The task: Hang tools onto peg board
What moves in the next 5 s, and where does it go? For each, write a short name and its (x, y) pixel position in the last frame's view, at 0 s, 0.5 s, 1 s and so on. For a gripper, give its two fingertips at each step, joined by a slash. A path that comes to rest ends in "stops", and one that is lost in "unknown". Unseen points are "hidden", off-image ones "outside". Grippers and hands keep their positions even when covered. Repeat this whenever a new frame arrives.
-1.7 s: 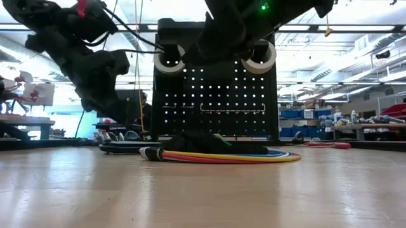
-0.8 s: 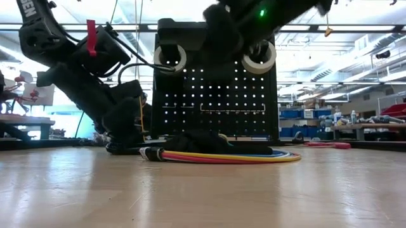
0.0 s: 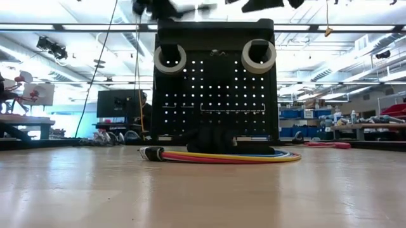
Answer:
black-handled hand tool: (190, 9) hidden (192, 0) (200, 2) (232, 2) (240, 17) hidden hidden (242, 25) stops
robot's left gripper: (182, 15)/(183, 14) outside outside outside outside outside outside stops
robot's right gripper: (228, 1)/(242, 11) outside outside outside outside (239, 22)/(242, 20) (241, 21)/(244, 21) (232, 23)/(242, 25) (230, 22)/(239, 26) (231, 25)/(241, 31) (228, 15)/(237, 24)

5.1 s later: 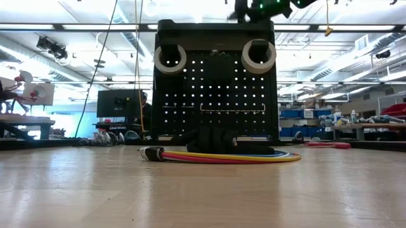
robot's left gripper: outside outside outside outside outside outside outside outside outside (109, 74)/(108, 73) (124, 106)/(124, 106)
robot's right gripper: (228, 20)/(237, 29) (226, 15)/(234, 26) (226, 19)/(234, 24) (236, 13)/(238, 13) (236, 26)/(237, 21) (240, 22)/(248, 18) (240, 26)/(248, 32) outside/(245, 4) outside (233, 34)/(239, 44) (244, 59)/(255, 70)

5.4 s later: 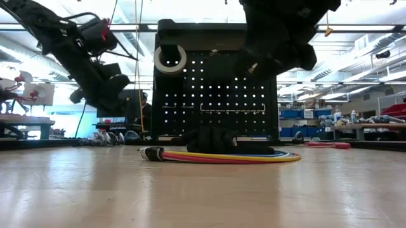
robot's left gripper: (116, 115)/(122, 114) (108, 134)/(115, 134) (122, 125)/(128, 123) (144, 99)/(147, 94) (144, 106)/(144, 103) (143, 110)/(141, 107) (125, 97)/(120, 88) (126, 103)/(123, 94) (139, 105)/(135, 98) (138, 105)/(135, 98) (129, 102)/(126, 95)
robot's right gripper: (237, 76)/(250, 87) (239, 89)/(252, 98) (308, 91)/(324, 87) (321, 131)/(340, 128) (299, 116)/(317, 117) outside outside outside outside outside outside

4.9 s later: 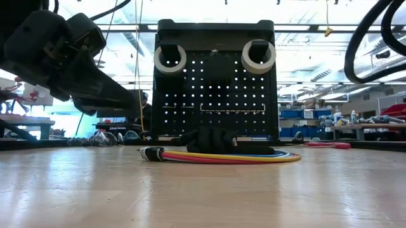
lavender pen: hidden (384, 143) (354, 167) (352, 167) (361, 163) (359, 163) (337, 147) (282, 106) (228, 66) (196, 55) (169, 52)
robot's left gripper: (133, 105)/(129, 98) (123, 82)/(121, 72) (125, 67)/(122, 56) (123, 69)/(120, 58) (122, 74)/(118, 64) (121, 76)/(118, 67) (121, 77)/(118, 67) (128, 54)/(124, 42) (130, 78)/(129, 71) (129, 92)/(128, 88) (134, 71)/(132, 66)
robot's right gripper: outside outside (287, 94)/(287, 94) (287, 111)/(293, 117) (300, 128)/(310, 130) (347, 136)/(351, 136) (365, 177)/(370, 176) (347, 178)/(348, 176) (230, 67)/(232, 68) (160, 43)/(162, 46) (166, 50)/(169, 51)

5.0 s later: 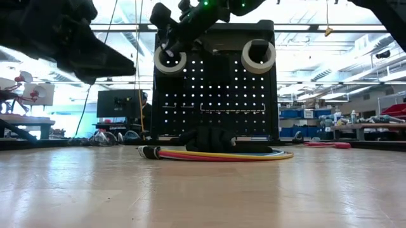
lavender pen: (169, 52) (169, 61) (177, 68) (180, 73) stops
robot's left gripper: (134, 71)/(132, 66) (127, 55)/(125, 50) (127, 52)/(125, 46) (120, 49)/(117, 44) (129, 47)/(129, 41) (146, 34)/(145, 26) (148, 41)/(146, 34) (147, 50)/(146, 44) (148, 52)/(147, 47) stops
robot's right gripper: (166, 50)/(169, 51) (164, 62)/(167, 63) (171, 67)/(177, 70) (178, 28)/(185, 31) (267, 0)/(272, 7) outside outside outside outside outside outside

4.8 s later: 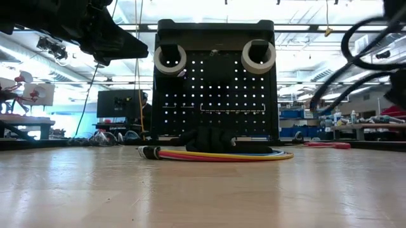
black pen: hidden hidden hidden (344, 163) (344, 163) (339, 162) (275, 95) (217, 52) (189, 53) (171, 56) (172, 61)
robot's left gripper: (147, 54)/(146, 49) (147, 55)/(146, 50) (138, 45)/(137, 40) (139, 54)/(137, 49) (142, 60)/(140, 55) (145, 57)/(145, 51) (149, 54)/(147, 46) (142, 53)/(141, 49) (126, 57)/(123, 55) (126, 44)/(124, 42) (133, 40)/(132, 39)
robot's right gripper: outside outside (351, 114)/(351, 114) (283, 78)/(284, 78) (295, 134)/(296, 136) (286, 178)/(288, 175) (246, 97)/(247, 98) (177, 20)/(179, 21) (159, 52)/(162, 52) (163, 57)/(166, 57) (164, 60)/(167, 60)

